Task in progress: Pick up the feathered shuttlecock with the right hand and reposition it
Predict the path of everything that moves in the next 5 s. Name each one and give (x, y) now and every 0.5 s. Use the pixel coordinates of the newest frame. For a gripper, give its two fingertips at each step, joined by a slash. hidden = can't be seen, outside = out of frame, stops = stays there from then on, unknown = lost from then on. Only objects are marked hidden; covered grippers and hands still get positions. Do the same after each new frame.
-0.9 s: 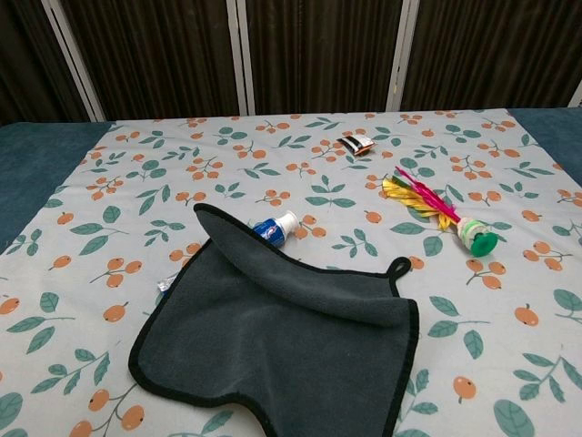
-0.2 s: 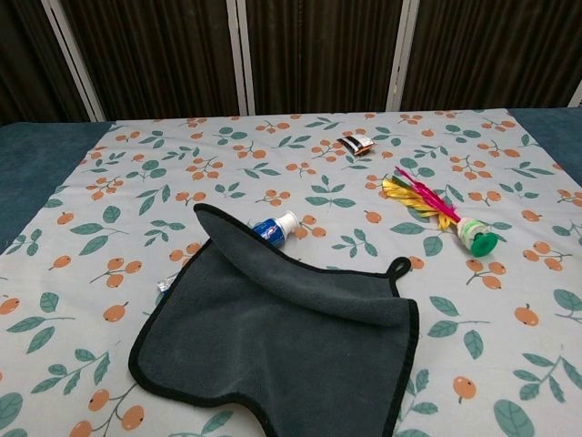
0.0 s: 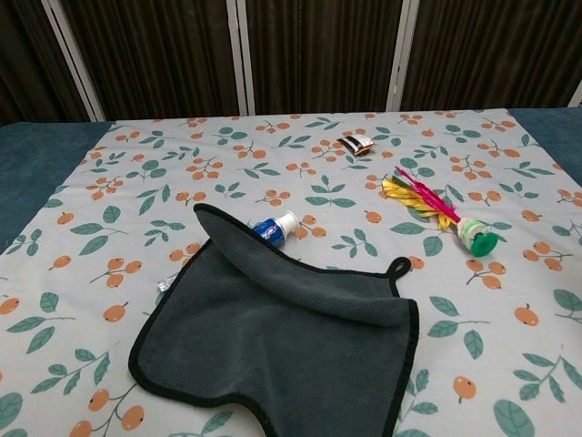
colorful feathered shuttlecock: (440, 212) (440, 212) (440, 212) (440, 212) (440, 212) (440, 212) (440, 213) (437, 210) (433, 196) (423, 158) (480, 160)
right gripper: outside (457, 132)/(466, 180) (430, 140)/(427, 177) (426, 163)/(418, 190) (415, 172)/(408, 191) (413, 177)/(408, 191) (411, 183)/(409, 191) (408, 185)/(409, 189) (409, 172)/(411, 177) (426, 131)/(428, 138) (489, 122)/(493, 132)

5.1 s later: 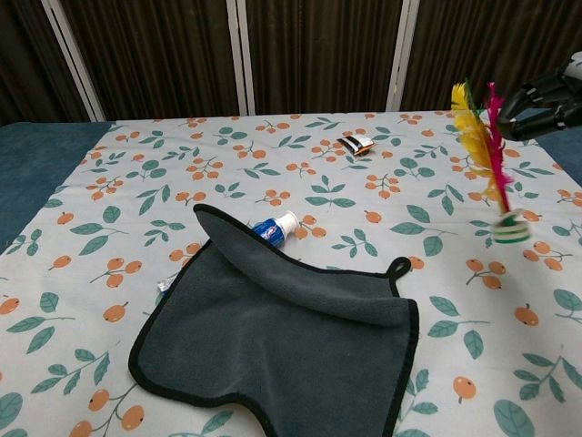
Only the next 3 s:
colorful feathered shuttlecock: (489, 161) (498, 170) (503, 174) (520, 190) (527, 190) (541, 196) (551, 207)
right gripper: (498, 121)/(503, 132) (523, 143)/(528, 152) (535, 155)/(540, 164) (540, 163)/(545, 172) (547, 166)/(553, 175) outside outside

